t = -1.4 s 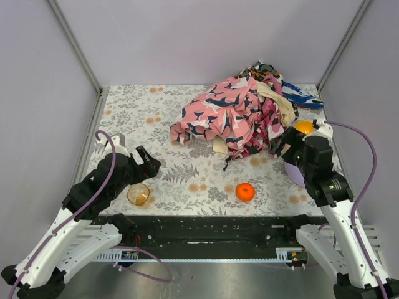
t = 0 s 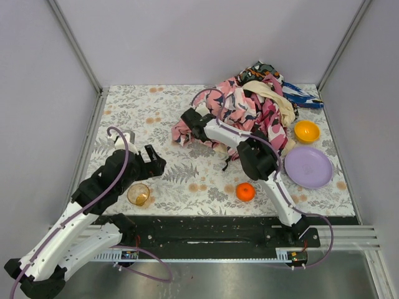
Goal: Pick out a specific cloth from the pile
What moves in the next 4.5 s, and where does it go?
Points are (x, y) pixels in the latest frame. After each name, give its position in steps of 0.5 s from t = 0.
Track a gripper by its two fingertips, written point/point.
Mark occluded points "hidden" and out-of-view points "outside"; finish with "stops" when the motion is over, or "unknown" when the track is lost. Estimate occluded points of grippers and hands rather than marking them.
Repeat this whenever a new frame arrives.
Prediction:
pink cloth with navy and white pattern: (219, 112) (217, 98) (260, 103) (262, 103) (272, 103) (271, 103) (269, 104) (267, 104) stops
black cloth: hidden hidden (224, 105) (225, 105) (232, 106) (223, 105) (182, 102) (142, 100) (142, 115) (147, 129)
blue patterned cloth: (300, 97) (253, 113) (220, 120) (219, 120) (219, 120) (219, 119) (216, 116) (213, 113) stops
cream cloth: (262, 110) (262, 110) (243, 125) (243, 124) (240, 123) (239, 123) (234, 123) (229, 123) stops
magenta camouflage cloth: (259, 128) (254, 132) (252, 138) (253, 138) (257, 137) (257, 137) stops
orange and black patterned cloth: (259, 74) (259, 74) (256, 74) (256, 74) (256, 74) (255, 74) (251, 75) (248, 77) stops
left gripper: (148, 146)/(164, 162) (148, 145)/(163, 161) (169, 127)/(178, 146) (198, 85)/(204, 108) (214, 91)/(218, 112) (206, 84)/(210, 98) (160, 75)/(163, 84) (113, 66)/(117, 70) (117, 84)/(124, 91) (127, 96)/(138, 111)
right gripper: (190, 129)/(195, 133) (219, 102)/(224, 100) (270, 111)/(274, 114) (275, 116)/(280, 119) (289, 121)/(292, 123) (288, 121)/(292, 123) (286, 121)/(290, 124) (285, 121)/(289, 125) (281, 108)/(291, 116) (281, 114)/(292, 125)

